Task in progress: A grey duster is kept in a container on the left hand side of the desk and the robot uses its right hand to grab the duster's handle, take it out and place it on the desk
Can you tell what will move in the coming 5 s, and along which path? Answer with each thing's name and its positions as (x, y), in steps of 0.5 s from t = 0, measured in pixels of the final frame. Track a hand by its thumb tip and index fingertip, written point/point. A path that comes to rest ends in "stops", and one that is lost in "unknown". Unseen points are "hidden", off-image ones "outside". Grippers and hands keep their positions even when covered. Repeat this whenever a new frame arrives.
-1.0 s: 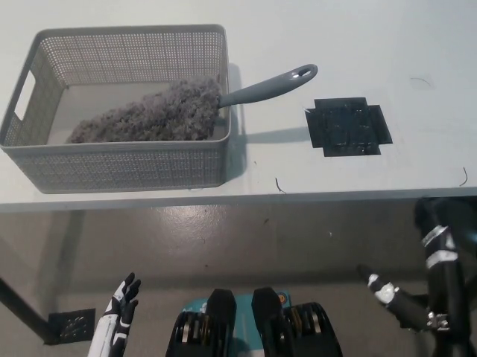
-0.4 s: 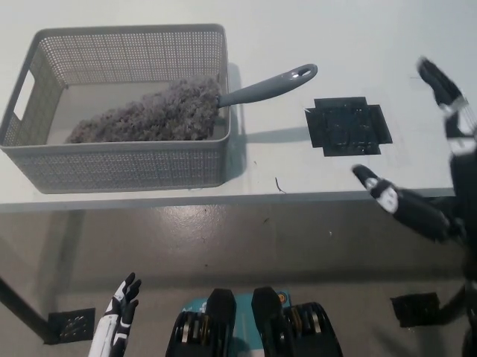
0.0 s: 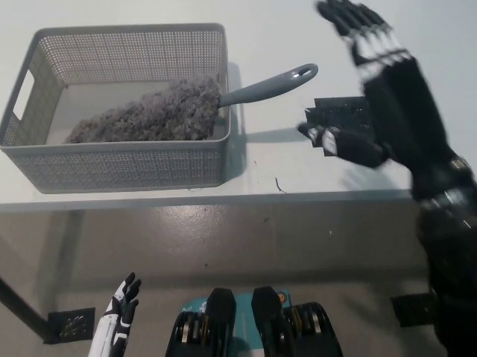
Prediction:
grey fluffy duster: (176, 111) (176, 111) (173, 108) (171, 108) (164, 102) (167, 73) (220, 36) (331, 21) (423, 23) (365, 54) (339, 100)
left robot hand: (136, 301)/(133, 274) (137, 298)/(133, 271) (135, 293)/(136, 257) (143, 292)/(144, 255) (148, 289)/(149, 252) (148, 289)/(150, 252) (148, 290)/(150, 253) (148, 291)/(150, 255) (144, 290)/(146, 254) stops
right robot hand: (300, 128)/(319, 7) (272, 109)/(244, 15) (291, 85)/(253, 0) (269, 114)/(247, 46) (267, 111)/(254, 70) (283, 116)/(280, 106) (292, 119)/(286, 107) (327, 92)/(323, 79) (424, 69)/(422, 48) (459, 132)/(461, 92) (451, 125)/(449, 72)

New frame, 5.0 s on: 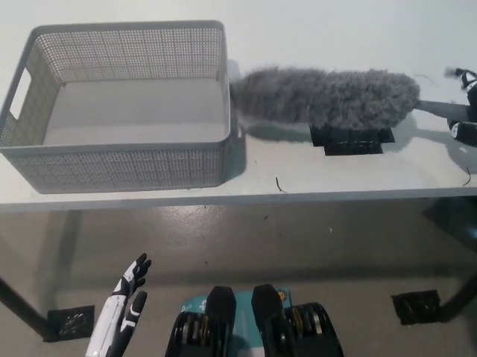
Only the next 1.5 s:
grey fluffy duster: (339, 100) (330, 126) (332, 130) (332, 130)
right robot hand: (451, 125)/(449, 72) (429, 131)/(430, 70) (423, 127)/(440, 56) (423, 108)/(452, 37)

